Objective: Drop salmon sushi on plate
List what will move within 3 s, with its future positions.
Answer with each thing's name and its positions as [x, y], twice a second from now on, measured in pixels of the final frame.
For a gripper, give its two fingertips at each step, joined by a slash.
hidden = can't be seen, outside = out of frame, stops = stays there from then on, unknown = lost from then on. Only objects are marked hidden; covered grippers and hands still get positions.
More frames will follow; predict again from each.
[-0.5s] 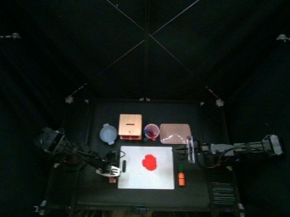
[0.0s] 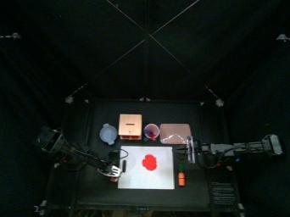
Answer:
salmon sushi: [114, 177] [132, 163] [151, 149] [170, 135] stops
left gripper: [112, 178]/[117, 176] [131, 166]/[135, 161] [151, 153]/[153, 146] [170, 140]/[170, 131] [170, 140]/[171, 132] stops

